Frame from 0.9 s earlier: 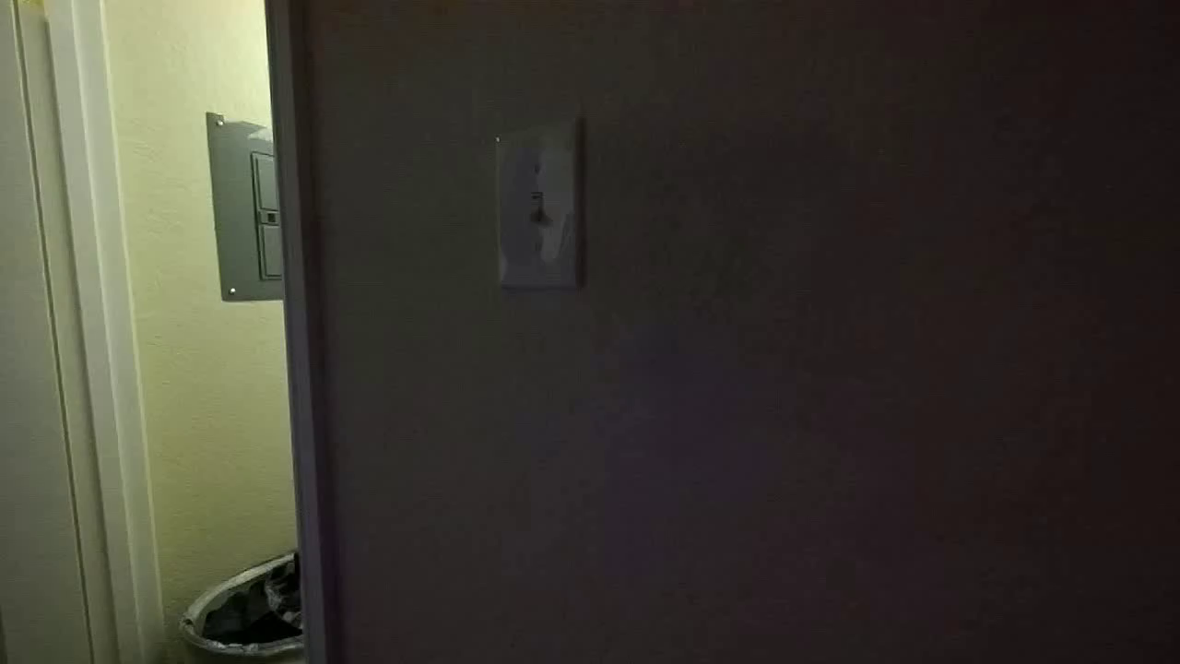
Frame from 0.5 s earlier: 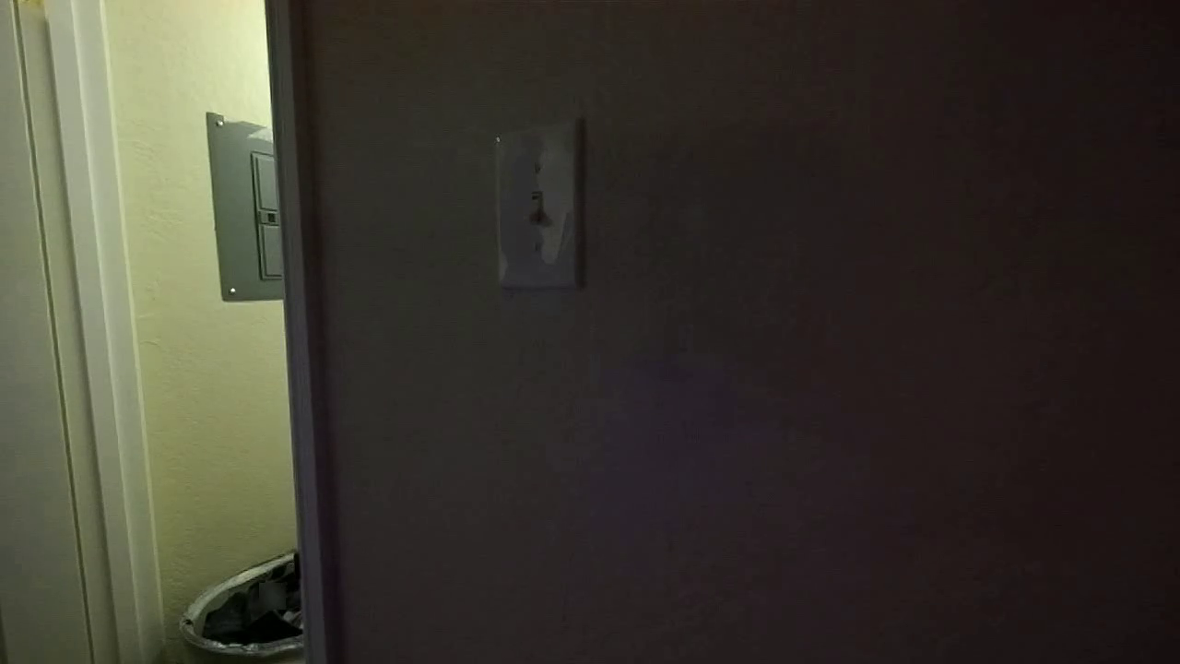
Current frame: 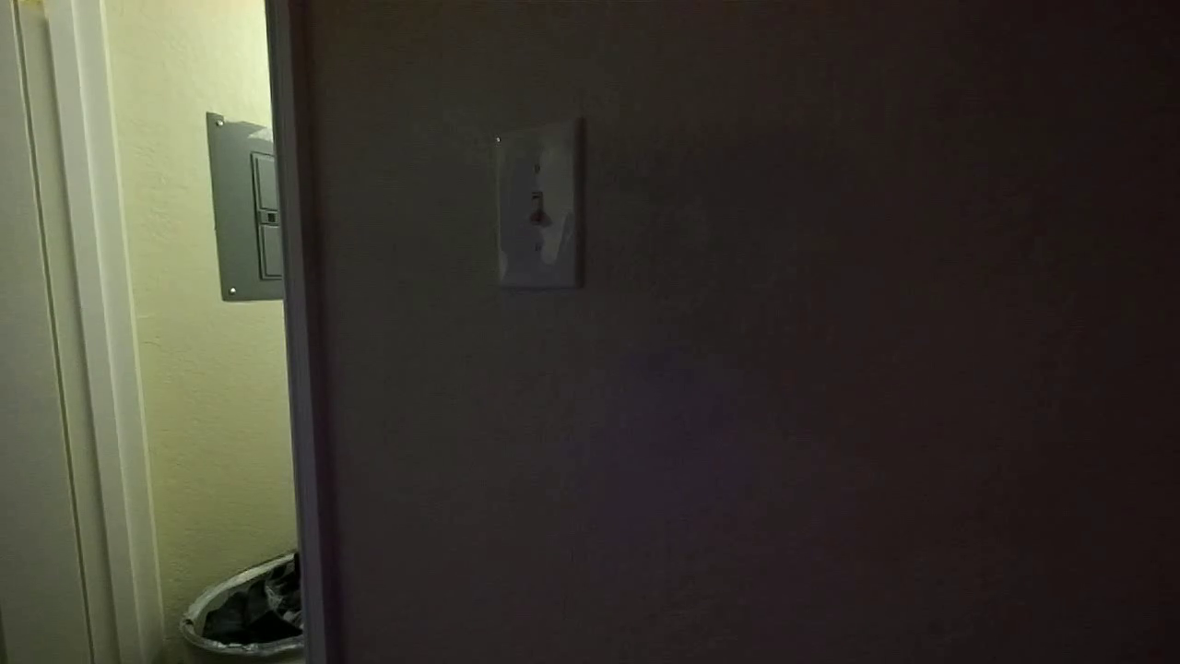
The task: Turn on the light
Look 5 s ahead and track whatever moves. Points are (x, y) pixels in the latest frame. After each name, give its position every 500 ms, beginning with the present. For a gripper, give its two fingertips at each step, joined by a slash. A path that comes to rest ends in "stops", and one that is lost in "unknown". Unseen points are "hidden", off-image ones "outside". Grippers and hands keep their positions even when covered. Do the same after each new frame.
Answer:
gripper: outside outside (163, 300)/(152, 279) (322, 285)/(281, 273) (327, 288)/(284, 275) (405, 284)/(342, 277) (475, 264)/(413, 265) (504, 231)/(477, 234) (515, 233)/(509, 234) (534, 247)/(529, 247) (541, 247)/(535, 247)

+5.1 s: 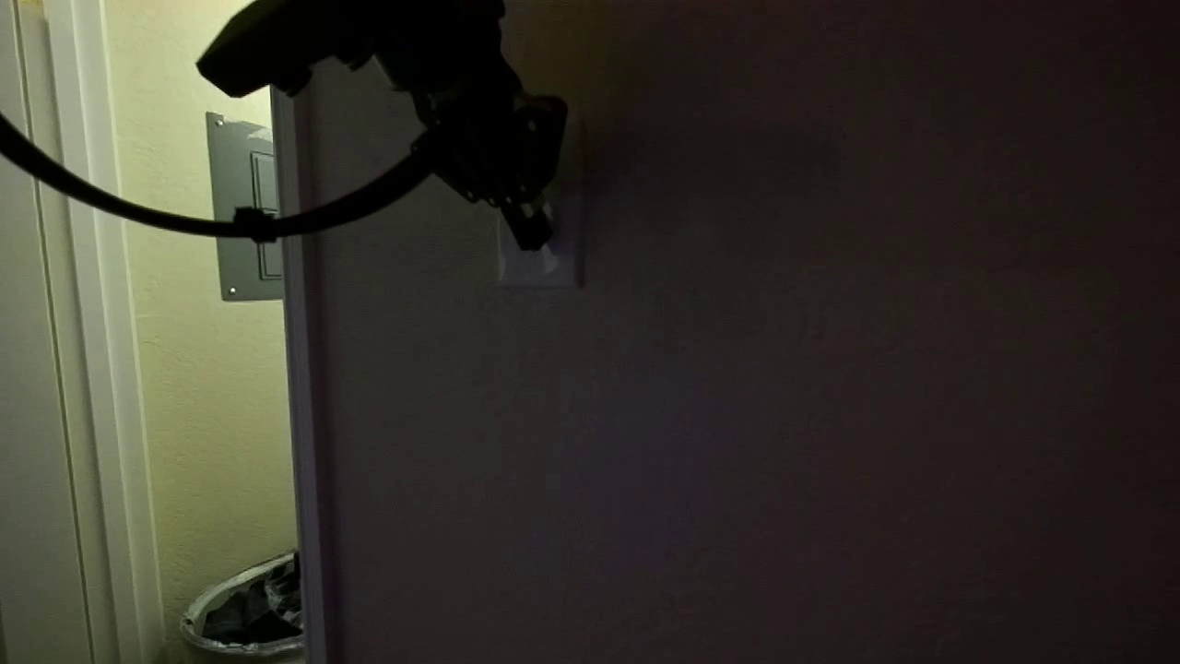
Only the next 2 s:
gripper: (541, 247)/(535, 247) (543, 198)/(537, 199) (496, 216)/(490, 216) (361, 332)/(356, 331) (207, 425)/(203, 421)

